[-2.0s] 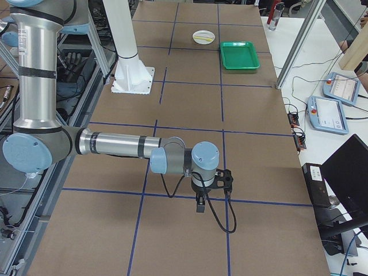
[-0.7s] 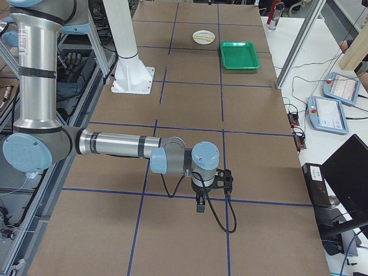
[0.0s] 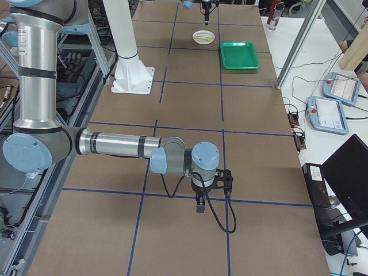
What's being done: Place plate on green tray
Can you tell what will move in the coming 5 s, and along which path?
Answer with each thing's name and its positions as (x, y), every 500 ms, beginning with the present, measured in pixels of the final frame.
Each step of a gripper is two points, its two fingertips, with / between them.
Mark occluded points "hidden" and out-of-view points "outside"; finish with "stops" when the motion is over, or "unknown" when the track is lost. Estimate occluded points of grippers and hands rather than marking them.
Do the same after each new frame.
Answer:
white plate with yellow utensil: (204, 37) (204, 37) (204, 37) (204, 37) (203, 37) (202, 37) (203, 33) (207, 25) (214, 24) (220, 23) (227, 23)
robot's left gripper: (207, 24)/(205, 28) (208, 29)/(206, 34) (205, 33)/(204, 38) (204, 34)/(202, 38) (204, 35)/(203, 37) (203, 36)/(203, 36) (202, 31)/(202, 31) (207, 22)/(207, 22) (208, 19)/(208, 19) (216, 19)/(216, 19) (223, 22)/(223, 22)

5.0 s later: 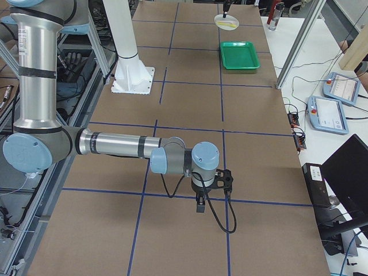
white plate with yellow utensil: (227, 22) (232, 31) (238, 41) (240, 47) (239, 52) (239, 55) stops
robot's left gripper: (223, 21)/(223, 21) (226, 29)/(227, 29) (232, 38)/(232, 38) (231, 48)/(232, 48) (231, 50)/(231, 50) (228, 48)/(233, 49) (227, 44)/(231, 45) (231, 28)/(232, 30) (230, 14)/(228, 19) (226, 6)/(223, 12) (211, 2)/(209, 7)

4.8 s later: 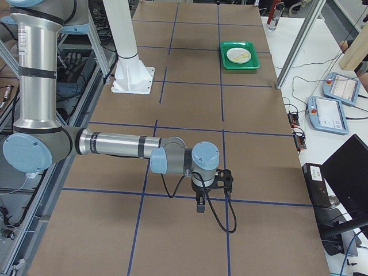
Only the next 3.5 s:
robot's left gripper: (219, 2)/(216, 8) (203, 2)/(202, 6) outside/(201, 4) stops

